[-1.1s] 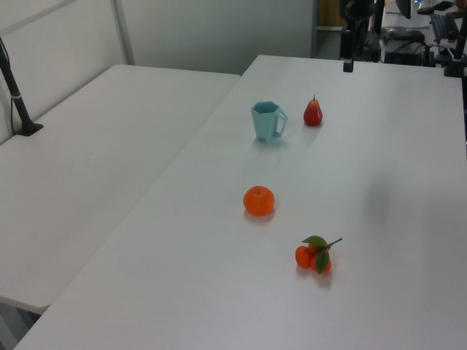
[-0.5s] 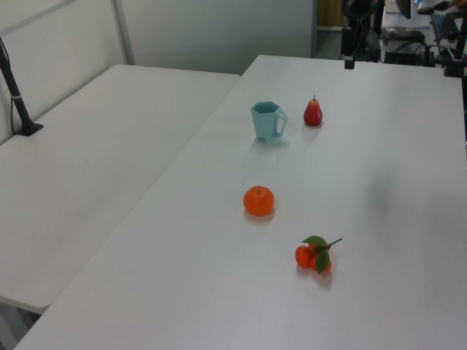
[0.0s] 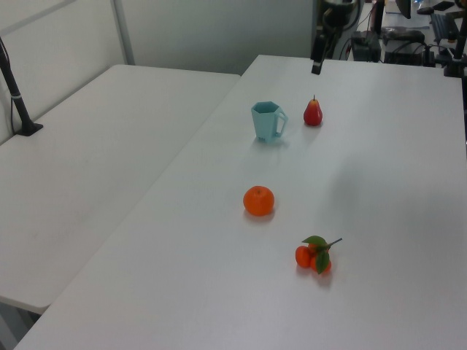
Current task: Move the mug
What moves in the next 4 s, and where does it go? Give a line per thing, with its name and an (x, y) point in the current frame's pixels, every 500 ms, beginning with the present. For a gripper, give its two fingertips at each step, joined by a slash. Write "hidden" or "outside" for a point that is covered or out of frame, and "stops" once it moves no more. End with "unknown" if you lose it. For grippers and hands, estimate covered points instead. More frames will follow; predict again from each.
light blue hexagonal mug: (268, 121) (268, 121) (268, 121) (267, 121) (265, 117) (277, 108) (310, 116) (333, 143) (339, 149)
gripper: (329, 57)/(317, 72) (300, 88)/(288, 104) (291, 107)/(278, 122) (283, 122)/(277, 130) (280, 125)/(277, 129) (292, 107)/(288, 111) (332, 121)/(329, 124) (352, 143)/(348, 148) (363, 138)/(353, 153)

